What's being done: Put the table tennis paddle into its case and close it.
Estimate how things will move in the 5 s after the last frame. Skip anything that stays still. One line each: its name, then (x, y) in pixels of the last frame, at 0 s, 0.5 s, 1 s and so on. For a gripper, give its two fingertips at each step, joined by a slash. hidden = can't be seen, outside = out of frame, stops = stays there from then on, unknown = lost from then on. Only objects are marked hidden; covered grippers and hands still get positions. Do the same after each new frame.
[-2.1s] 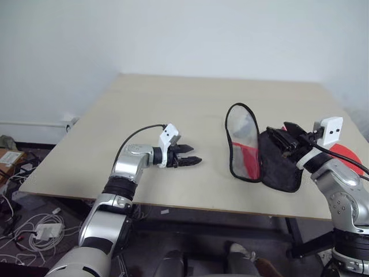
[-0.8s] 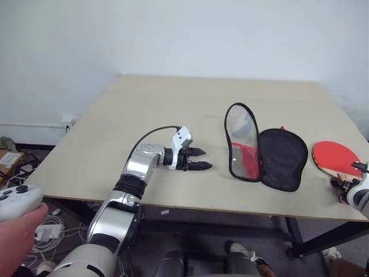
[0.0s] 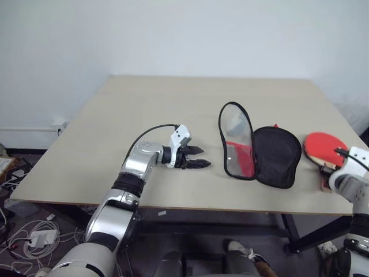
red table tennis paddle: (326, 156) (276, 120) (281, 138) (281, 147) (287, 151) (284, 151) (281, 151) (280, 152) (280, 152) (277, 151) (273, 149)
red and black paddle case: (258, 149) (263, 150) (265, 150) (266, 150) (265, 150) (265, 150) (266, 151) (266, 151) (266, 151) (272, 152) (275, 154)
left gripper: (211, 163)/(204, 151) (214, 163)/(207, 151) (213, 161)/(207, 149) (212, 161)/(206, 149) (213, 161)/(207, 149) (213, 160)/(207, 148) (213, 160)/(206, 148) (214, 160)/(208, 149) (230, 162)/(223, 149) (243, 164)/(234, 151) (233, 159)/(225, 148)
right gripper: (322, 168)/(331, 166) (274, 139)/(283, 137) (273, 155)/(283, 153) (273, 162)/(284, 160) (277, 166)/(287, 164) (274, 166)/(284, 164) (271, 165)/(282, 164) (276, 157)/(289, 157) (302, 109)/(326, 112) (299, 118)/(322, 120) (285, 130)/(307, 130)

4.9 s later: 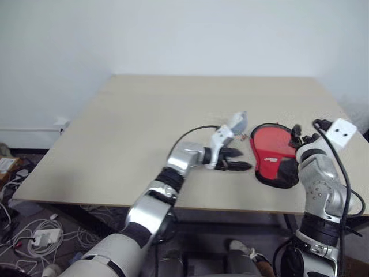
red table tennis paddle: (274, 149) (277, 151) (282, 154) (281, 155) (270, 161) (254, 172) (238, 184) (240, 184) (243, 185) stops
red and black paddle case: (276, 154) (279, 155) (285, 158) (283, 158) (272, 166) (255, 178) (239, 190) (241, 192) (244, 195) stops
blue and white plush zipper charm: (238, 123) (240, 125) (245, 127) (244, 127) (234, 132) (221, 141) (207, 149) (210, 149) (213, 148) (218, 148) (217, 150)
left gripper: (253, 166)/(243, 154) (222, 160)/(214, 148) (208, 161)/(200, 149) (206, 162)/(198, 151) (207, 161)/(198, 150) (207, 160)/(198, 149) (207, 159)/(198, 148) (211, 154)/(201, 143) (214, 148)/(204, 138) (224, 150)/(214, 140) (221, 152)/(215, 146)
right gripper: (297, 125)/(319, 126) (274, 143)/(295, 143) (260, 160)/(281, 158) (261, 162)/(273, 161) (253, 170)/(261, 169) (238, 186)/(245, 183) (224, 201)/(228, 198) (226, 184)/(237, 180) (230, 160)/(248, 157) (230, 162)/(248, 154) (231, 164)/(247, 155)

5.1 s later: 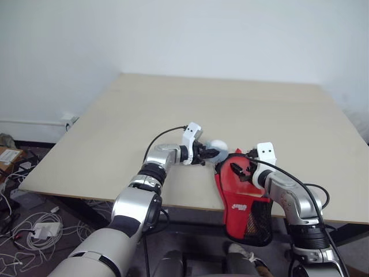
red table tennis paddle: (243, 185) (237, 183) (231, 181) (233, 181) (234, 180) stops
red and black paddle case: (244, 197) (238, 193) (231, 189) (232, 188) (233, 187) stops
blue and white plush zipper charm: (216, 151) (214, 140) (216, 128) (233, 127) (239, 134) (244, 146) (244, 147) (244, 147) (241, 148) (242, 148) (252, 145)
left gripper: (220, 152)/(214, 147) (217, 140)/(211, 136) (218, 127)/(212, 124) (235, 128)/(230, 124) (243, 136)/(237, 130) (252, 148)/(244, 140) (240, 135)/(232, 127) (235, 164)/(231, 153) (240, 171)/(234, 159) stops
right gripper: (231, 164)/(247, 155) (228, 167)/(246, 157) (226, 170)/(244, 161) (227, 170)/(245, 163) (229, 163)/(249, 157) (236, 158)/(256, 152) (246, 150)/(262, 143) (247, 151)/(265, 147) (238, 150)/(251, 147) (235, 146)/(244, 143) (246, 145)/(254, 142)

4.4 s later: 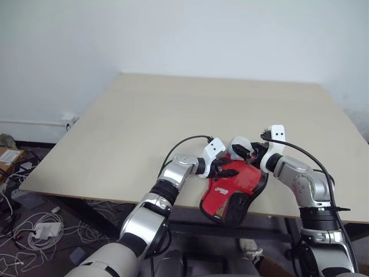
red table tennis paddle: (236, 180) (236, 180) (237, 179) (237, 179) (239, 180) (240, 183) (240, 186) stops
blue and white plush zipper charm: (240, 148) (250, 146) (260, 143) (280, 150) (301, 177) (285, 201) (269, 224) (255, 225) (253, 231) (250, 238) (239, 253)
left gripper: (239, 173)/(232, 160) (238, 172)/(231, 160) (238, 172)/(231, 160) (238, 171)/(231, 160) (240, 171)/(232, 160) (240, 172)/(233, 161) (241, 173)/(233, 161) (241, 175)/(234, 163) (246, 183)/(242, 169) (250, 191)/(250, 175) (250, 192)/(250, 176)
right gripper: (232, 146)/(242, 143) (244, 146)/(252, 142) (255, 145)/(262, 140) (277, 155)/(283, 150) (303, 179)/(309, 175) (287, 205)/(294, 199) (272, 231)/(278, 223) (260, 232)/(267, 221) (258, 239)/(264, 229) (255, 245)/(262, 236) (246, 261)/(252, 251)

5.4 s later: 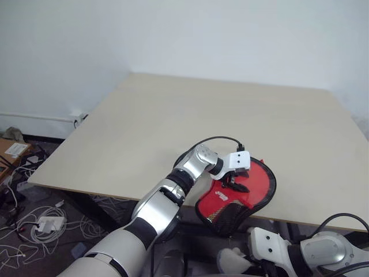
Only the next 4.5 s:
red table tennis paddle: (241, 188) (240, 188) (239, 187) (238, 187) (237, 187) (246, 163) (272, 151) (275, 155) stops
red and black paddle case: (237, 194) (236, 194) (235, 194) (234, 194) (233, 193) (244, 169) (268, 154) stops
blue and white plush zipper charm: (234, 263) (231, 262) (229, 246) (227, 265) (222, 257) (237, 224) (256, 203) (255, 200) stops
left gripper: (249, 191)/(249, 176) (247, 188)/(246, 173) (242, 184)/(240, 170) (227, 176)/(223, 163) (220, 169)/(217, 158) (221, 170)/(216, 158) (221, 170)/(215, 159) (219, 168)/(213, 158) (215, 168)/(210, 158) (194, 167)/(188, 158)
right gripper: (242, 271)/(247, 260) (254, 222)/(267, 210) (264, 183)/(283, 173) (255, 176)/(273, 174) (263, 174)/(268, 173) (272, 144)/(277, 140) (299, 138)/(303, 134) (299, 149)/(305, 144) (296, 145)/(308, 142) (239, 163)/(256, 152)

